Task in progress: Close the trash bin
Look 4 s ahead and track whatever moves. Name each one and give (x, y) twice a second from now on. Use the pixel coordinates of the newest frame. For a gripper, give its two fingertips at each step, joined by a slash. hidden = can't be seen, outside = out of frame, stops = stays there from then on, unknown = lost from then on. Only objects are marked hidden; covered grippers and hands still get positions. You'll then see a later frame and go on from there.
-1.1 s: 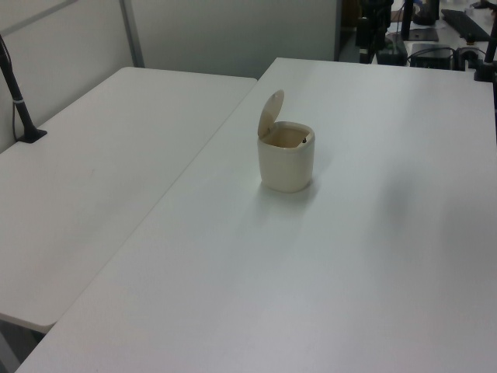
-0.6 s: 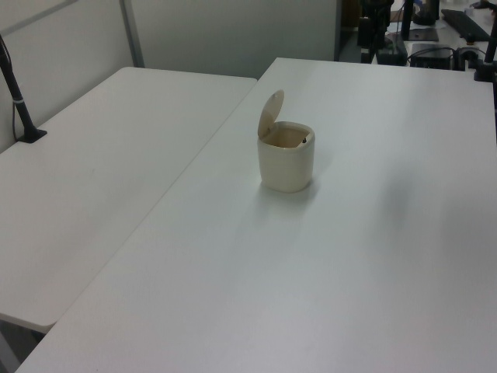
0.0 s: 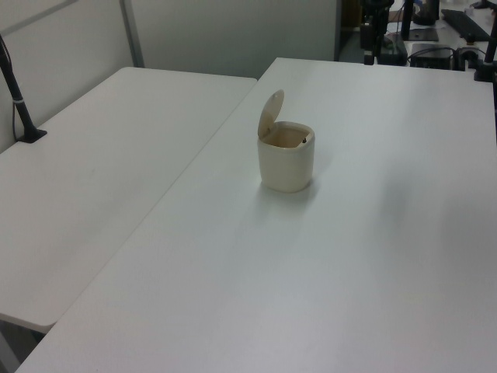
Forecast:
cream trash bin lid: (271, 113) (271, 113) (271, 113) (271, 113) (274, 116) (281, 126) (285, 134) stops
gripper: (376, 56)/(368, 65) (356, 71)/(356, 71) (283, 75)/(283, 75) (263, 78)/(262, 78) (275, 101)/(275, 101) (292, 117)/(292, 117) (296, 139)/(296, 139) (296, 138)/(296, 138) (333, 95)/(328, 100)

